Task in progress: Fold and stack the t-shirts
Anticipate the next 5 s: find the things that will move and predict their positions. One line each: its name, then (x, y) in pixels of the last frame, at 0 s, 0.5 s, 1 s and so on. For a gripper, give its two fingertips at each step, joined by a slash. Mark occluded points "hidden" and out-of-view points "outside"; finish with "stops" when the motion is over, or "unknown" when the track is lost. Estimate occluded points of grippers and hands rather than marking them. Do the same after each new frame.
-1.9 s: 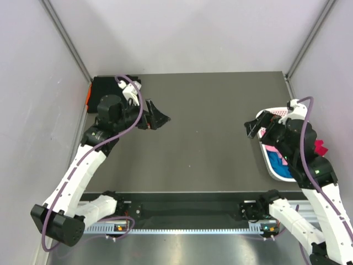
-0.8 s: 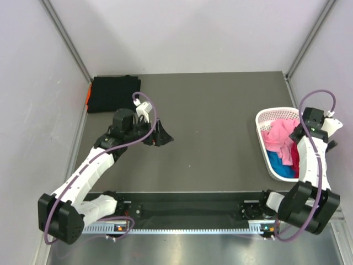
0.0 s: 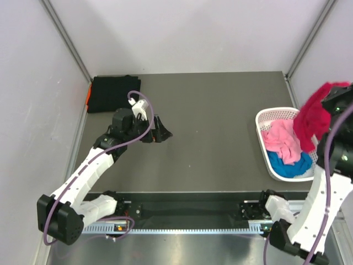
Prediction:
red t-shirt: (318, 115) (237, 118) (195, 148) (194, 148) (195, 142) (198, 124) (191, 137) (191, 141) (194, 142) stops
robot's left gripper: (158, 134)/(172, 134) (152, 128)/(164, 128) (151, 135)/(163, 134) (163, 149)/(173, 146) (172, 148)/(173, 148) (179, 106)/(179, 106) (170, 140)/(170, 140) (158, 138)/(166, 135) (157, 138)/(165, 135) (163, 138)/(163, 138) (163, 135)/(163, 135)
robot's right gripper: (336, 87)/(336, 87) (250, 87)/(250, 87) (196, 125)/(206, 126) (213, 137)/(222, 137) (211, 145)/(215, 145) (227, 103)/(227, 103) (230, 139)/(230, 139) (234, 147)/(234, 147) (230, 143)/(236, 144) (224, 143)/(236, 144) (218, 132)/(226, 131)

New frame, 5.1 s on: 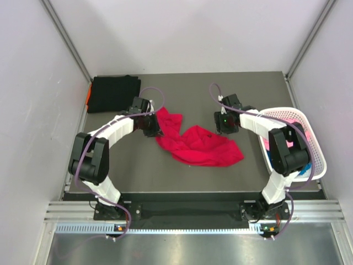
red t-shirt: (194, 142) (195, 142) (193, 114) (205, 132) (203, 145) (204, 145) (200, 135) (189, 108) (194, 133) (197, 137) (197, 130)
robot's left gripper: (163, 135)/(163, 135) (163, 137)/(163, 137) (166, 89)/(166, 89) (165, 133)/(165, 133) (165, 135)/(165, 135) (171, 127)/(171, 127) (170, 121)/(170, 121) (150, 88)/(150, 88) (149, 103)/(149, 103) (167, 97)/(167, 97) (147, 113)/(152, 112)
robot's right gripper: (218, 133)/(227, 132) (226, 145)/(228, 145) (236, 96)/(236, 96) (241, 140)/(242, 140) (236, 146)/(243, 148) (233, 156)/(242, 158) (239, 150)/(239, 150) (254, 108)/(254, 108) (255, 122)/(255, 122) (239, 113)/(240, 113) (235, 101)/(244, 105)

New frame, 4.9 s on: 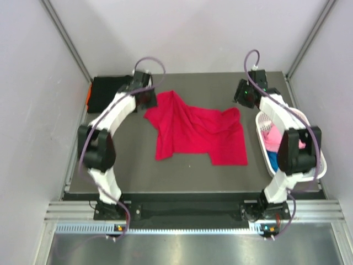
red t-shirt: (197, 130) (197, 130) (197, 130) (197, 130) (197, 129) (196, 129) (196, 129) (196, 129) (194, 126) (223, 120) (216, 150)
robot's left gripper: (151, 107)/(156, 106) (147, 148)/(150, 144) (153, 159)/(156, 153) (156, 159)/(158, 154) (154, 146)/(154, 146) (142, 134)/(142, 134) (139, 130)/(139, 130) (140, 130)/(140, 130) (142, 117)/(142, 117) (133, 91)/(133, 91) (132, 92)/(132, 92)
robot's right gripper: (233, 100)/(242, 104) (234, 121)/(242, 125) (233, 127)/(241, 131) (232, 130)/(240, 134) (235, 145)/(243, 151) (243, 154)/(249, 160) (245, 160)/(250, 167) (248, 163)/(248, 163) (251, 140)/(251, 140) (304, 101)/(304, 101) (284, 90)/(284, 90)

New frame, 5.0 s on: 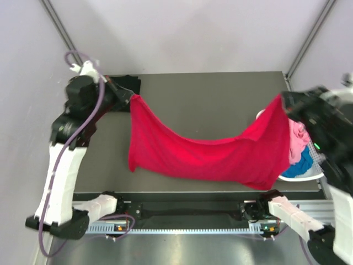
red t-shirt: (215, 152) (193, 95) (204, 66) (201, 123) (200, 117) (200, 117) (196, 157) (187, 122) (195, 69) (191, 103) (190, 122)
robot's left gripper: (132, 92)/(132, 92) (135, 44)/(135, 44) (130, 80)/(130, 80) (132, 146)/(132, 146) (124, 129)/(124, 129) (102, 66)/(102, 66) (102, 81)/(102, 81) (130, 63)/(130, 63) (112, 59)/(112, 59) (125, 126)/(125, 126) (125, 150)/(125, 150)
robot's right gripper: (284, 90)/(284, 90) (260, 25)/(260, 25) (285, 70)/(285, 70) (252, 147)/(252, 147) (255, 145)/(255, 145) (285, 87)/(285, 87) (289, 94)/(289, 94) (237, 40)/(237, 40) (273, 43)/(273, 43) (249, 137)/(249, 137) (251, 159)/(251, 159)

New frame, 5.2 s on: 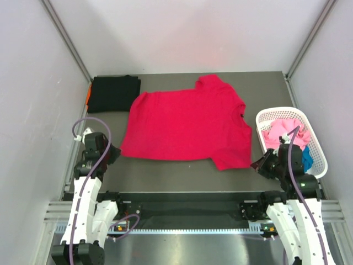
red t-shirt: (190, 123) (190, 127) (190, 125) (190, 121) (190, 118) stops
robot's left gripper: (120, 151)/(120, 151) (121, 152)/(121, 152) (127, 146)/(127, 146) (127, 134)/(127, 134) (126, 131)/(126, 131) (126, 133)/(126, 133) (127, 133)/(127, 133) (126, 133)/(126, 133) (125, 132)/(125, 132) (123, 128)/(124, 126) (124, 133)/(128, 130)
robot's right gripper: (252, 165)/(252, 165) (251, 168)/(251, 168) (249, 148)/(249, 148) (250, 134)/(250, 134) (248, 125)/(248, 125) (244, 119)/(244, 119) (236, 110)/(236, 110) (240, 113)/(240, 113) (243, 112)/(243, 112) (235, 109)/(239, 108) (218, 128)/(224, 131)

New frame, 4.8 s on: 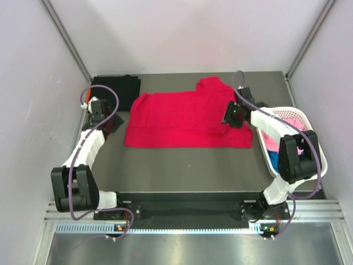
robot's left gripper: (120, 125)/(123, 121) (127, 136)/(130, 132) (127, 136)/(130, 133) (127, 136)/(131, 133) (128, 136)/(131, 132) (129, 145)/(134, 141) (127, 148)/(131, 143) (126, 146)/(126, 146) (120, 147)/(120, 147) (120, 148)/(120, 148) (118, 150)/(118, 150)
robot's right gripper: (222, 123)/(229, 126) (217, 127)/(222, 132) (217, 129)/(222, 134) (219, 131)/(219, 131) (208, 124)/(209, 125) (212, 116)/(216, 118) (226, 129)/(230, 131) (233, 139)/(240, 144) (245, 146)/(251, 150) (243, 147)/(247, 150) (247, 146)/(247, 146)

